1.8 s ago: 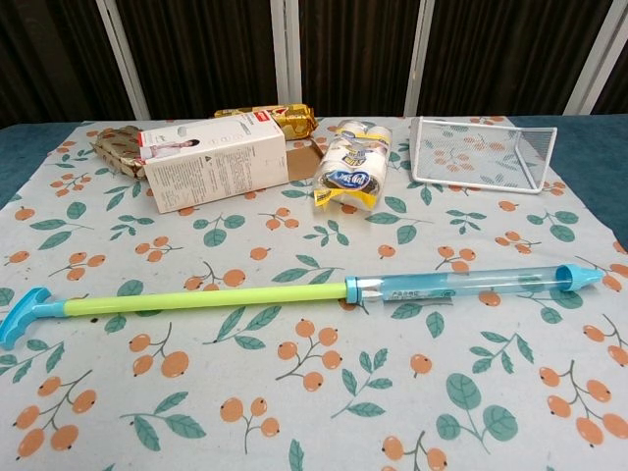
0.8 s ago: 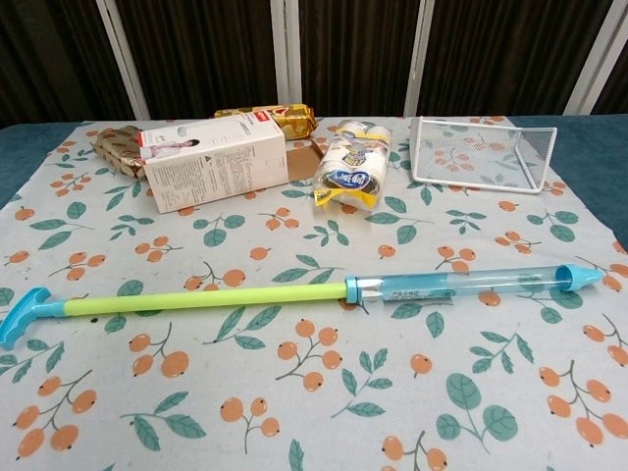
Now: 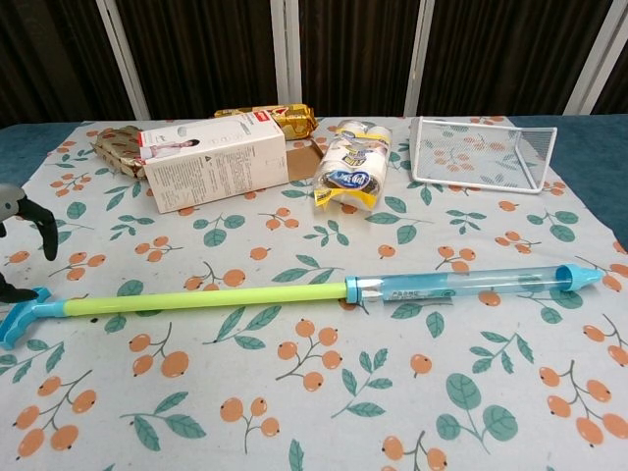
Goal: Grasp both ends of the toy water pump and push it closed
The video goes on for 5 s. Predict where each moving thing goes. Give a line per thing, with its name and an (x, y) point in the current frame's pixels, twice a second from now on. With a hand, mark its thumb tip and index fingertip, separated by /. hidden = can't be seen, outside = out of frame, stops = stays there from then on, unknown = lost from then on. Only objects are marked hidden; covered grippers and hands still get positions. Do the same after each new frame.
blue and green toy water pump: (303, 293) (303, 293) (303, 293) (303, 294) (305, 294) (308, 290) (307, 282) (305, 278) (303, 276) (299, 275) (298, 279)
left robot hand: (36, 294)/(51, 258) (56, 314)/(70, 284) (60, 319)/(70, 292) (62, 323)/(68, 299) (63, 319)/(68, 298) (64, 304)/(68, 283) (58, 285)/(63, 262) (53, 275)/(58, 253) (50, 271)/(56, 250) (45, 269)/(50, 248) (42, 273)/(47, 252)
right robot hand: outside outside outside outside outside outside outside (613, 267)/(573, 186) (597, 292)/(562, 228) (590, 301)/(563, 258) (587, 304)/(568, 275)

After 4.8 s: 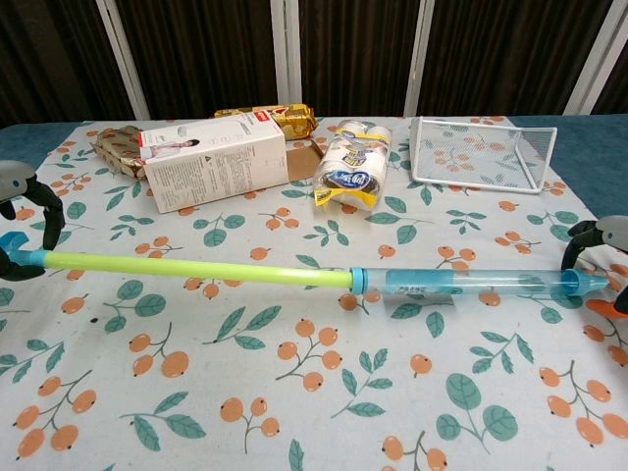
blue and green toy water pump: (297, 276) (299, 284) (301, 271) (304, 260) (298, 248) (284, 250) (292, 256) (306, 258) (312, 260) (317, 271) (312, 304)
left robot hand: (43, 271)/(48, 250) (40, 277)/(46, 255) (43, 266)/(48, 245) (66, 265)/(72, 244) (89, 255)/(96, 235) (117, 255)/(121, 234) (149, 264)/(152, 242) (173, 267)/(176, 246) (187, 269)/(188, 247) (193, 276)/(201, 243) (172, 279)/(205, 198)
right robot hand: (588, 303)/(566, 272) (585, 305)/(570, 281) (586, 295)/(574, 271) (575, 280)/(562, 254) (551, 268)/(540, 242) (513, 277)/(501, 253) (502, 279)/(490, 257) (504, 279)/(492, 255) (504, 281)/(492, 256) (506, 281)/(490, 245) (522, 277)/(487, 196)

